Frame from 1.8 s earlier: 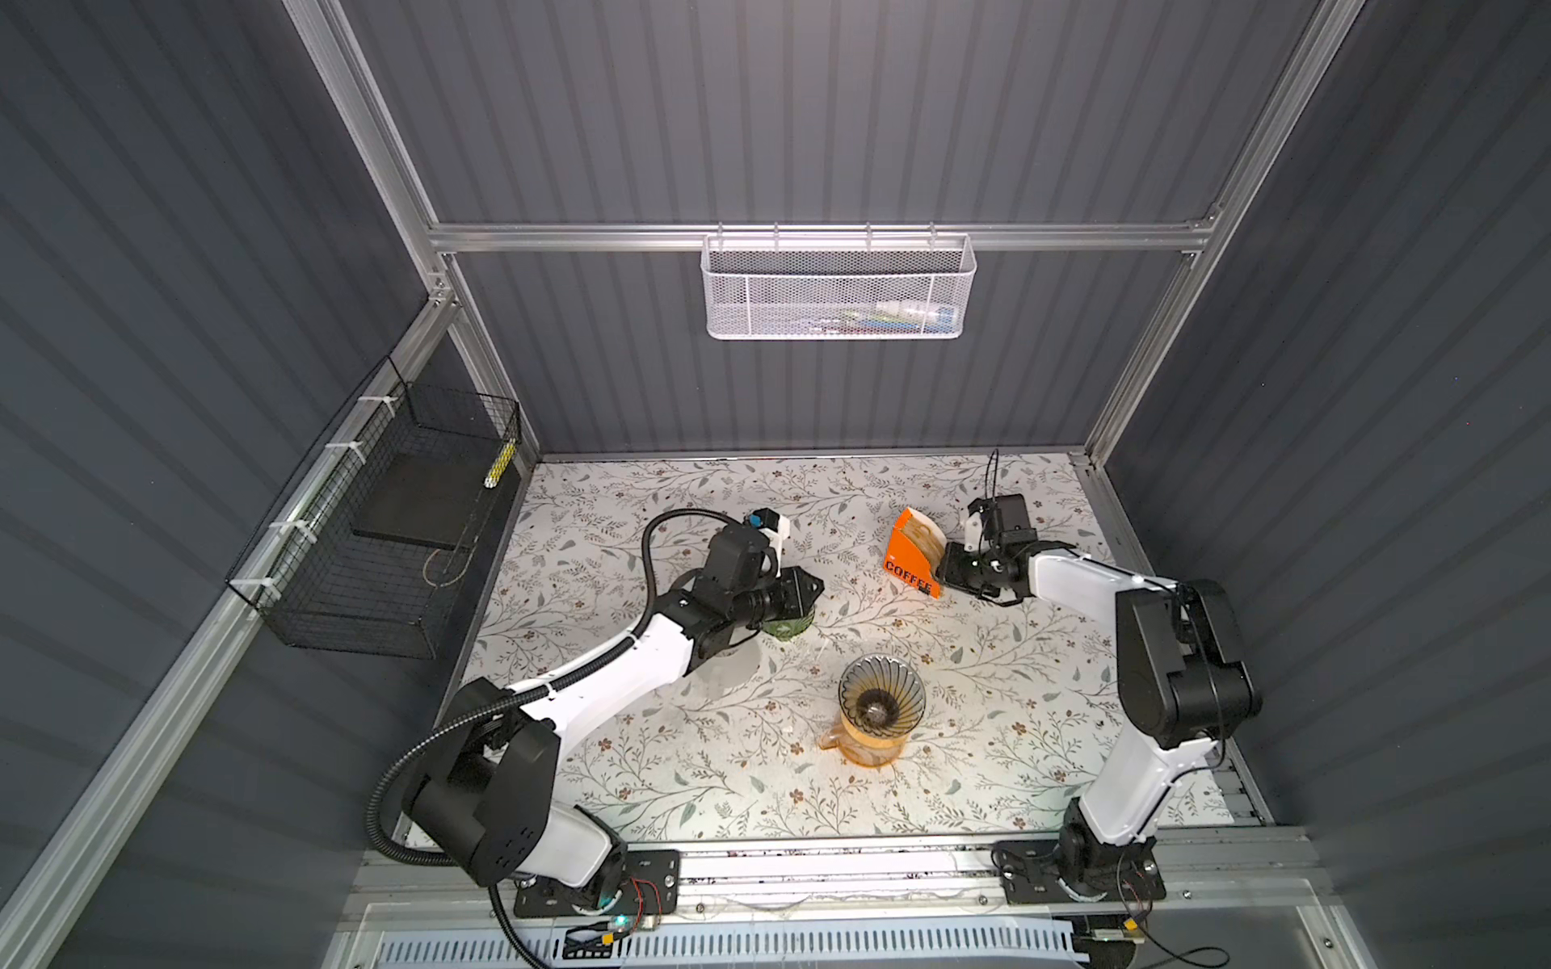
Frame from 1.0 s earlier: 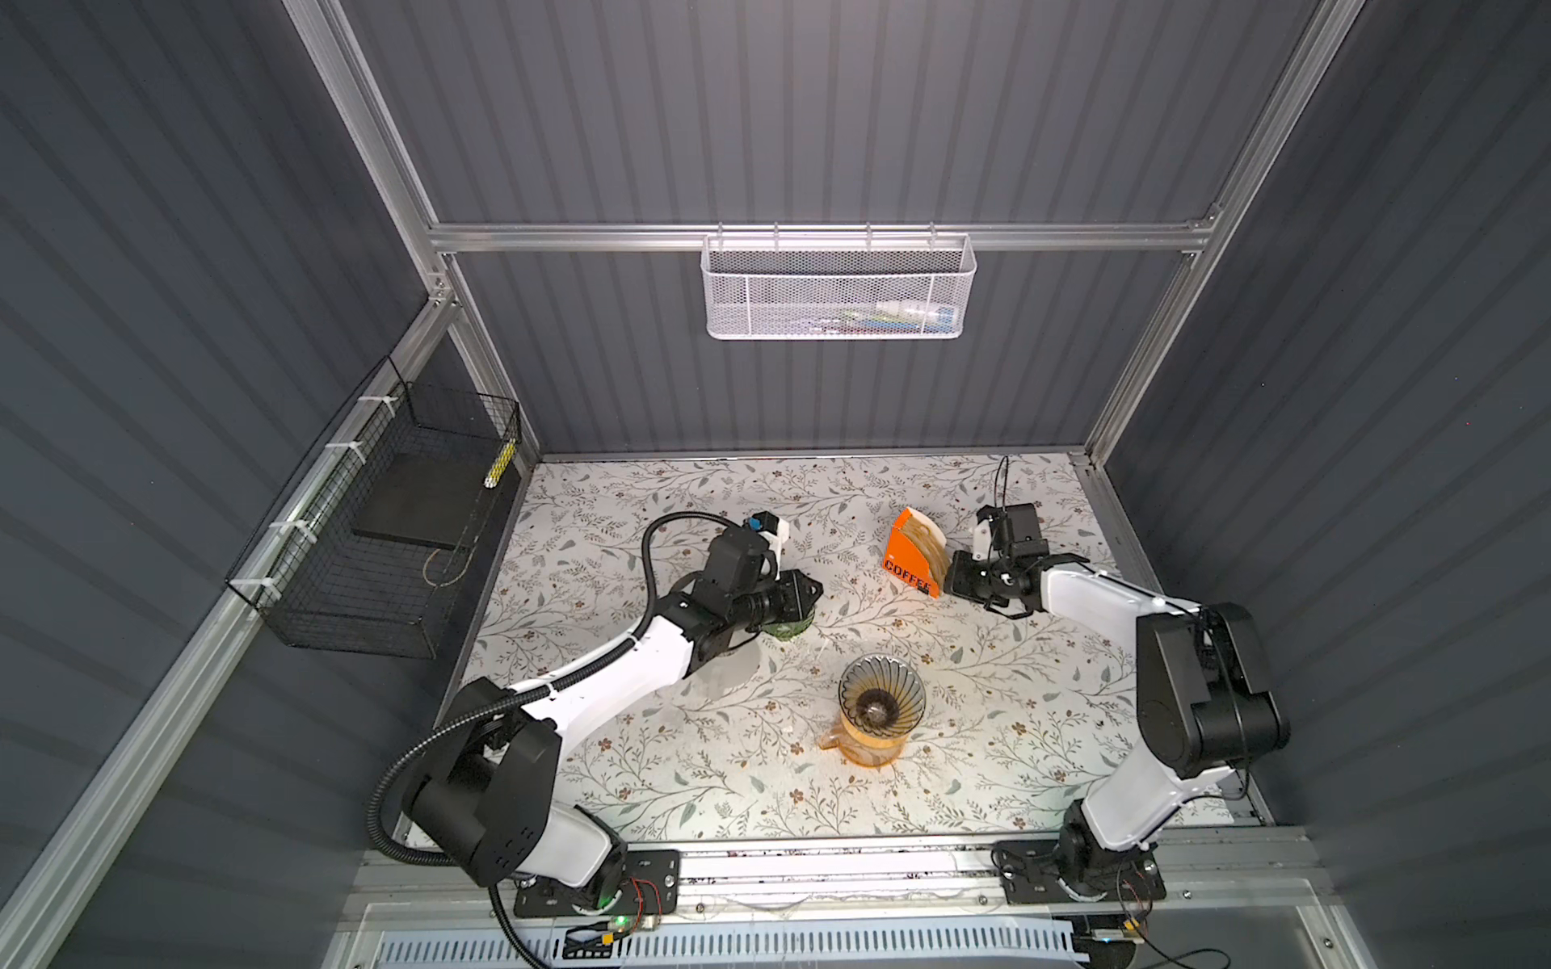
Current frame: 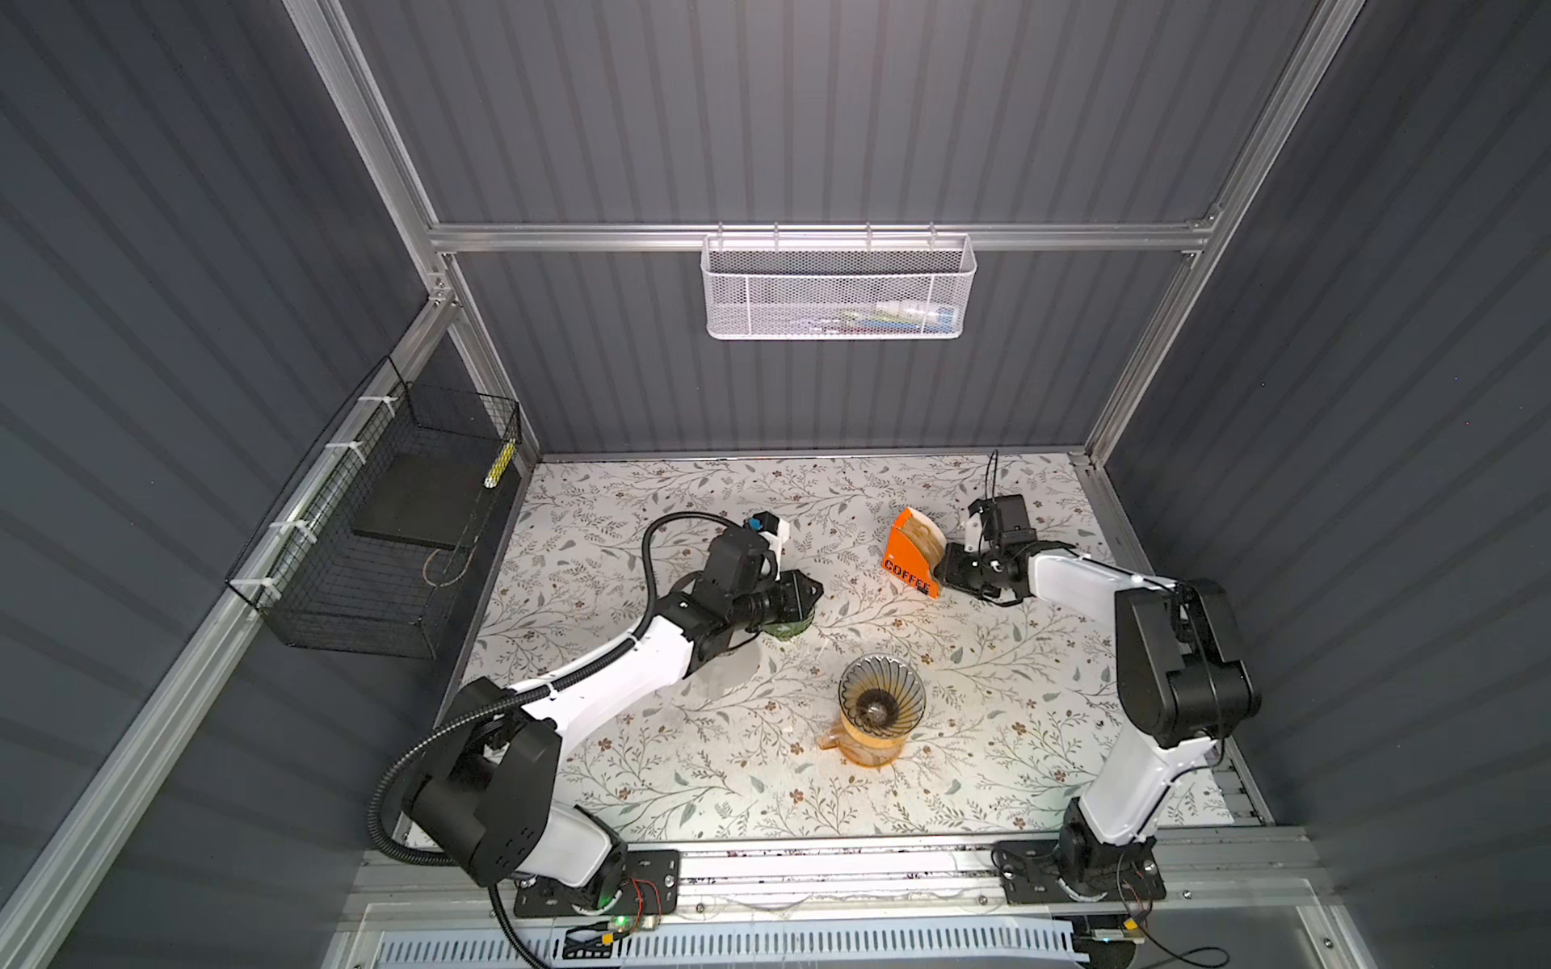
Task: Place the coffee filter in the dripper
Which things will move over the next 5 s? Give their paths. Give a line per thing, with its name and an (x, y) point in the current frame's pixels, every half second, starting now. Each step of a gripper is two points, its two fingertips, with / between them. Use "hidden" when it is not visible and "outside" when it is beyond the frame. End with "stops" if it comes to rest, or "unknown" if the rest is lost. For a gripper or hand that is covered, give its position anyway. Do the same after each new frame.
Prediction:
robot's right gripper: (934, 572)/(945, 576) (935, 573)/(942, 575) (934, 572)/(943, 575) (938, 574)/(939, 574) (942, 583)/(943, 583) (947, 582)/(949, 582) (928, 552)/(944, 556) (913, 540)/(925, 542) stops

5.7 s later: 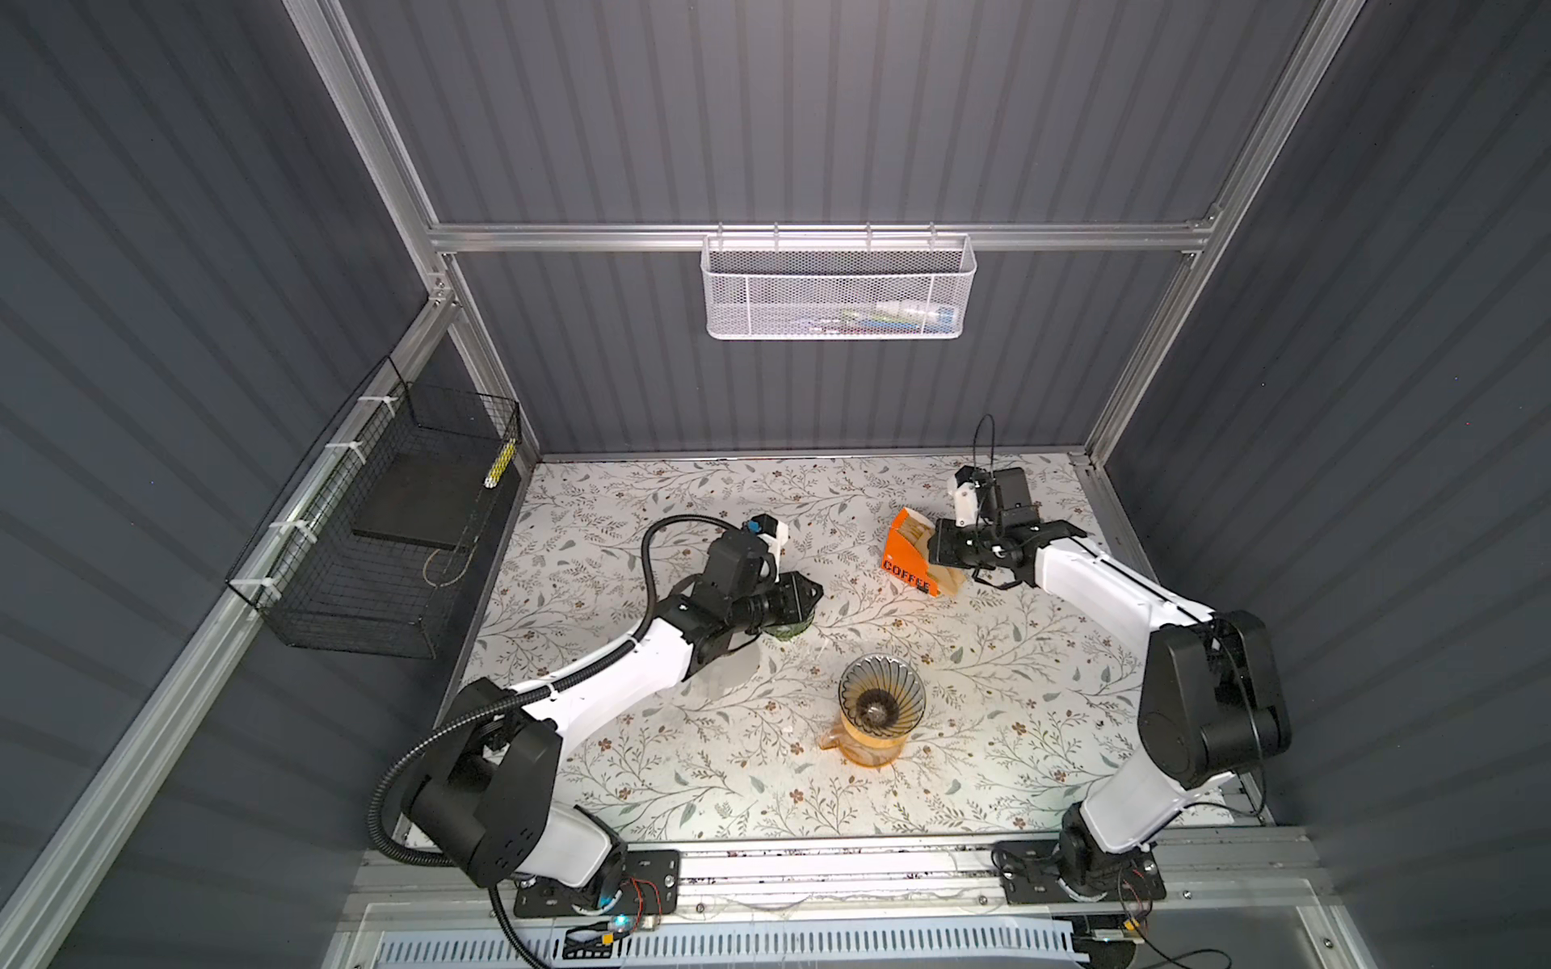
brown paper coffee filter: (935, 560) (944, 574) (943, 588) (944, 604) (934, 634) (923, 672) (914, 692) (898, 697) stops
robot's left gripper: (813, 591)/(821, 590) (813, 591)/(821, 589) (812, 592)/(820, 591) (794, 593)/(803, 592) (781, 601)/(791, 601) (774, 603)/(784, 603) (772, 601)/(782, 600) (772, 600)/(782, 600) (773, 605)/(784, 605) (807, 629)/(816, 632) (890, 661)/(897, 665)
robot's right gripper: (929, 545)/(929, 545) (940, 551)/(941, 551) (951, 556)/(951, 556) (954, 573)/(955, 573) (943, 598)/(944, 598) (924, 649)/(924, 648) (899, 659)/(900, 658) (873, 652)/(874, 652) (859, 648)/(864, 646) (881, 633)/(891, 630) (917, 654)/(925, 653)

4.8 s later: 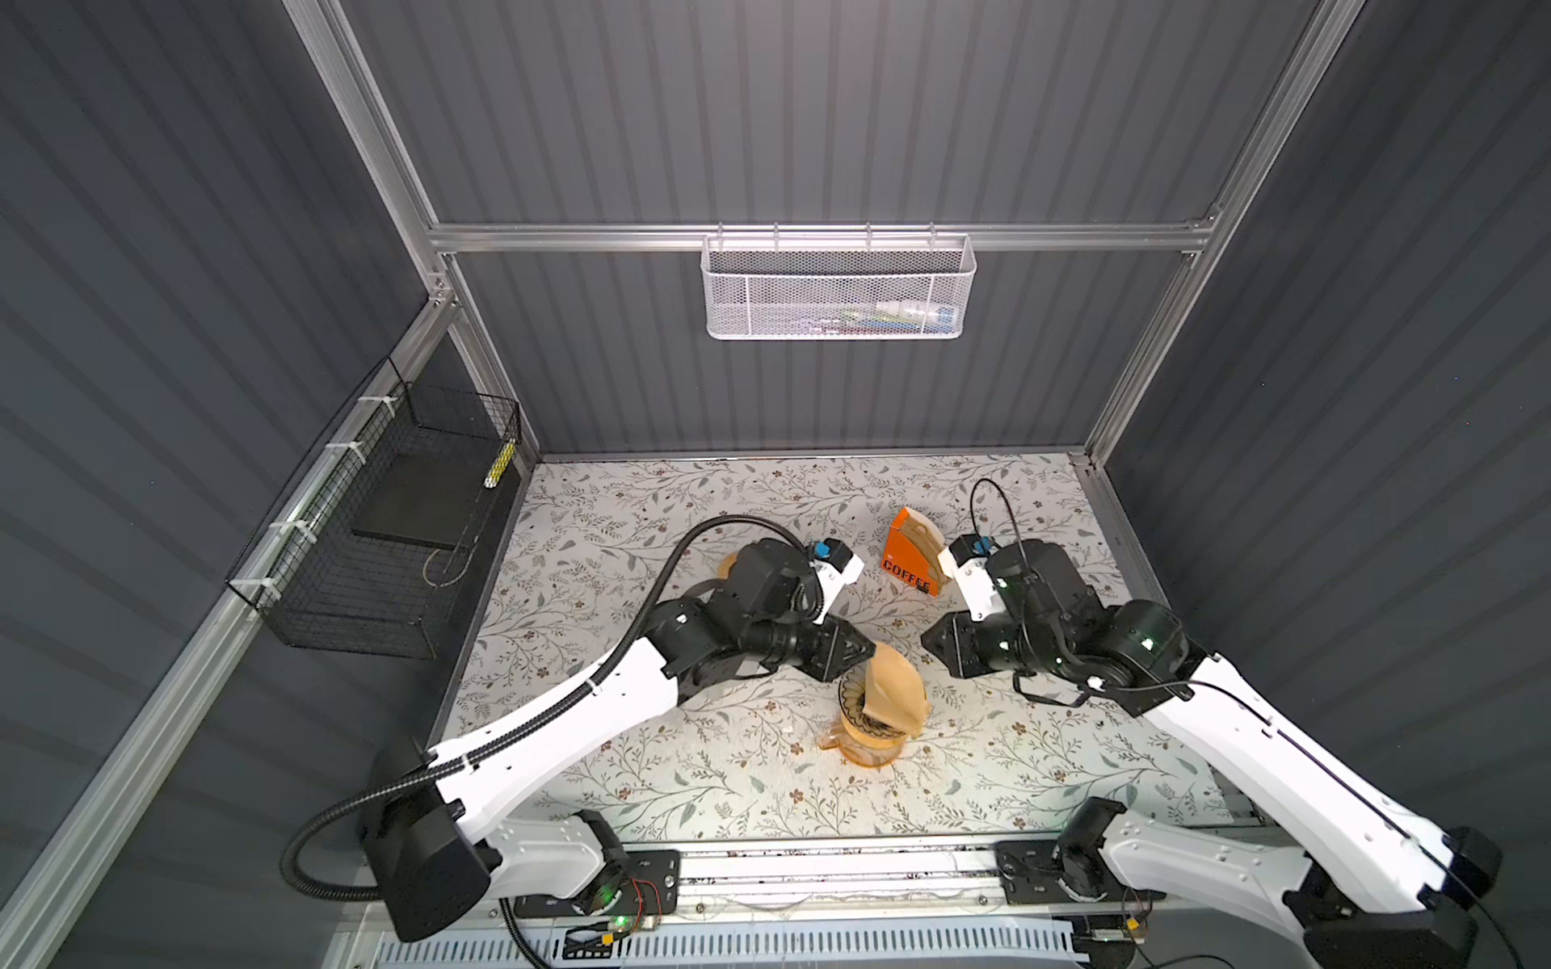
robot's left gripper: (863, 645)/(872, 649) (887, 669)/(894, 672) (875, 679)/(883, 683) (863, 683)/(871, 687) (858, 682)/(866, 686) stops
robot's right gripper: (921, 641)/(930, 639) (902, 655)/(909, 654) (893, 660)/(898, 659) (885, 670)/(890, 669) (884, 663)/(890, 662) (891, 676)/(897, 675) (890, 680)/(896, 679) (889, 681)/(895, 680) (887, 670)/(894, 668) (908, 668)/(915, 666) (910, 688)/(916, 687)

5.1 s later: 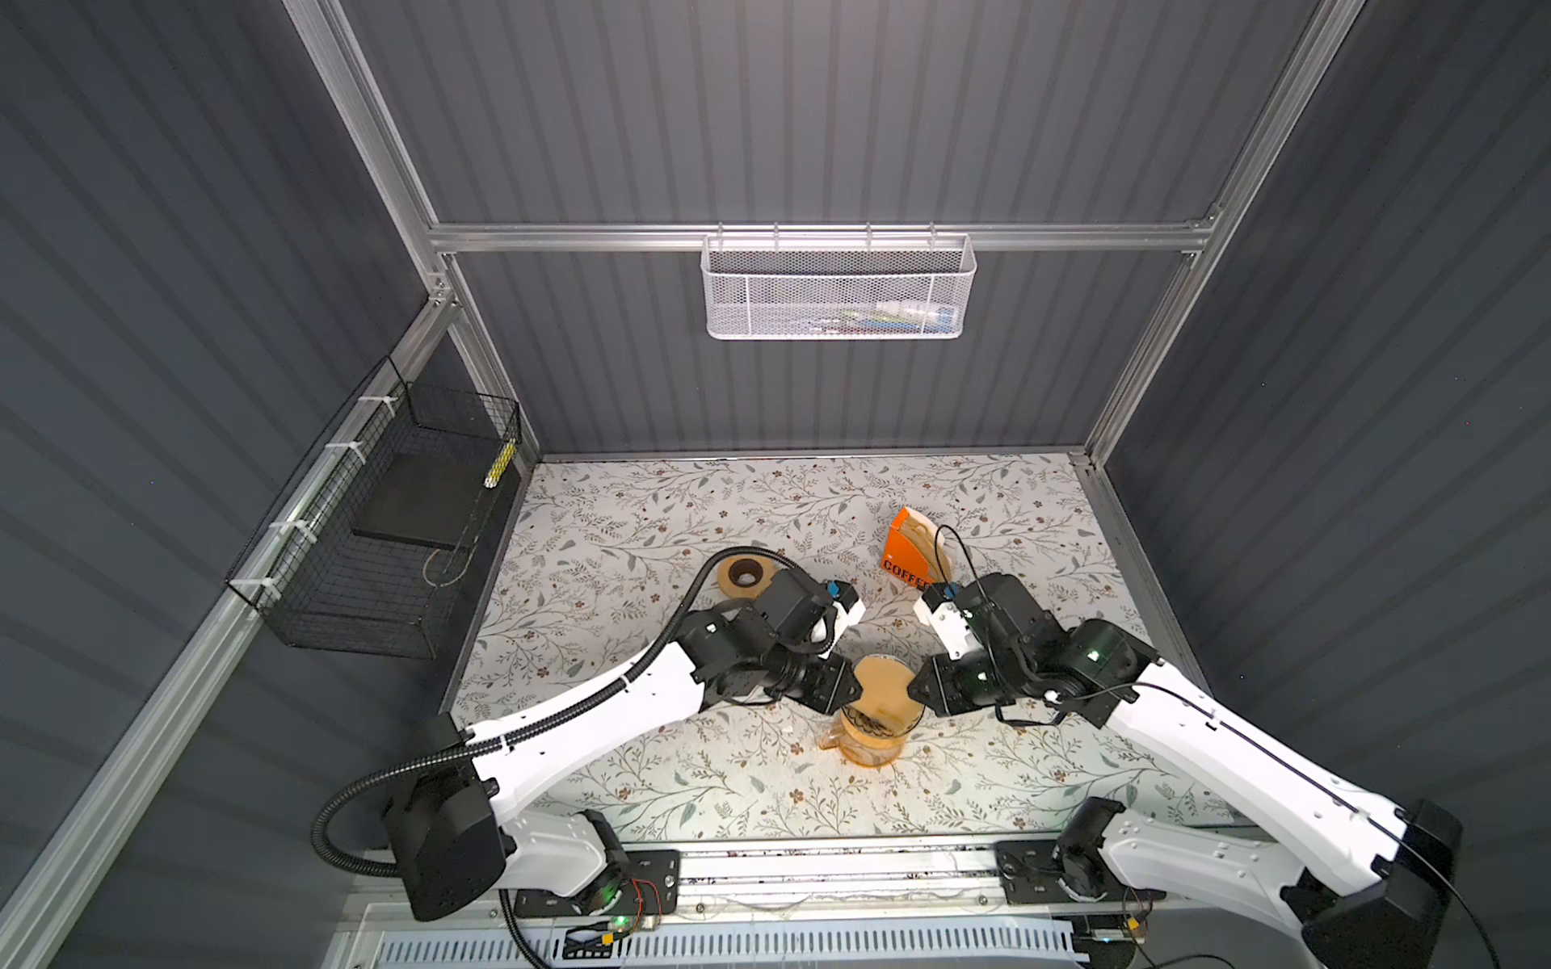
robot's left gripper: (852, 691)/(860, 695) (854, 693)/(862, 696) (857, 697)/(865, 700) (862, 689)/(870, 692) (860, 689)/(868, 692) (860, 688)/(868, 691) (861, 688)/(868, 691) (859, 664)/(867, 668) (861, 648)/(869, 651) (860, 672)/(868, 676) (857, 682)/(865, 685)
robot's right gripper: (909, 692)/(915, 691) (903, 697)/(909, 697) (901, 692)/(907, 690) (902, 682)/(908, 681) (905, 673)/(912, 672) (901, 673)/(908, 671) (901, 672)/(907, 671) (899, 660)/(906, 659) (898, 645)/(905, 644) (891, 658)/(898, 657) (894, 672)/(900, 671)

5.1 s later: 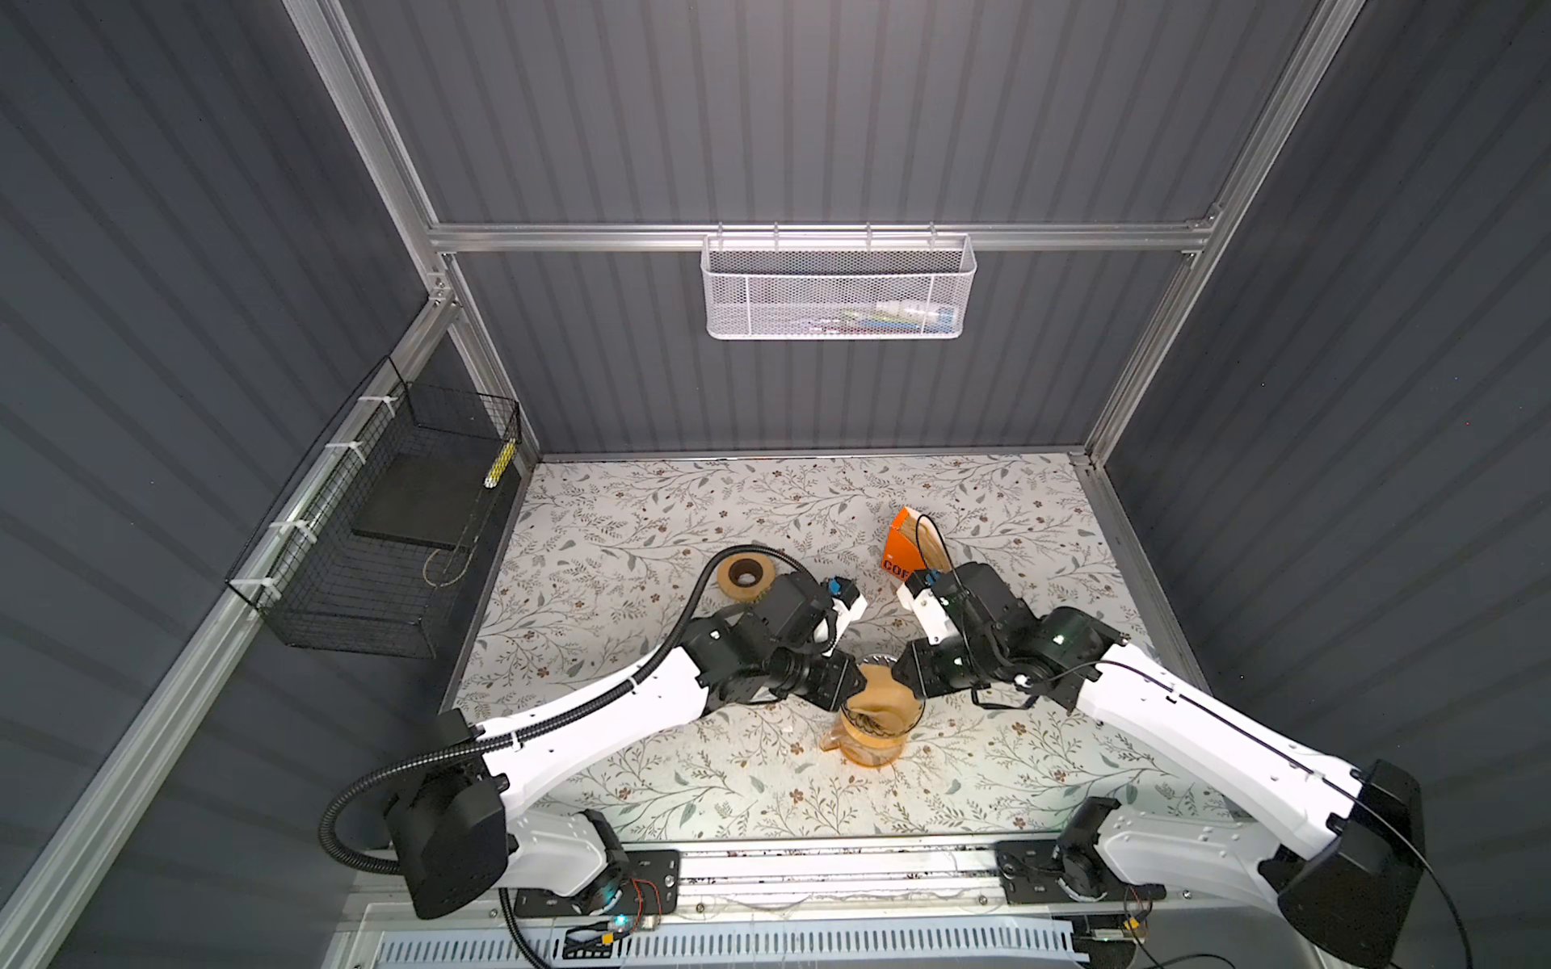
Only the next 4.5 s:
robot's left gripper: (857, 683)/(865, 686) (858, 682)/(865, 685) (861, 678)/(869, 681) (875, 702)/(882, 706) (873, 711)/(881, 714) (862, 650)/(871, 654) (747, 595)/(758, 592) (684, 671)/(718, 658) (693, 686)/(720, 680) (700, 675)/(721, 674)
robot's right gripper: (893, 674)/(900, 672) (894, 673)/(900, 671) (897, 666)/(903, 665) (904, 683)/(910, 682) (904, 697)/(910, 696) (927, 637)/(935, 636) (908, 599)/(918, 597) (886, 563)/(903, 564) (877, 540)/(890, 542) (883, 546)/(895, 548)

